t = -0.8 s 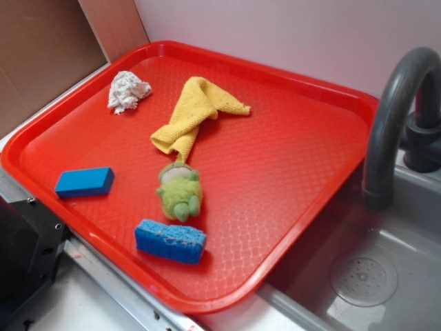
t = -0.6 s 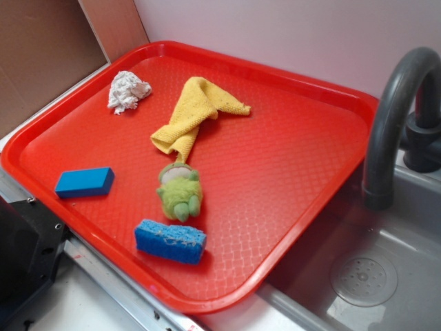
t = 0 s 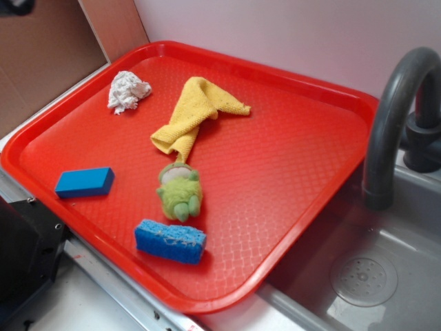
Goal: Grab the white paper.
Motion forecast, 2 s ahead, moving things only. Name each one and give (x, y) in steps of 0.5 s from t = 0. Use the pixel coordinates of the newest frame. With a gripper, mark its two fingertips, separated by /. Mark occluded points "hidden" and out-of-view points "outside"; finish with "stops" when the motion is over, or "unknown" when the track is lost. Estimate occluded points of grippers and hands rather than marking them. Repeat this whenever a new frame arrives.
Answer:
robot's right gripper: outside/(24, 18) (30, 37)/(80, 33) (71, 64)/(114, 56) (105, 107)/(143, 101) (120, 104)/(146, 100)

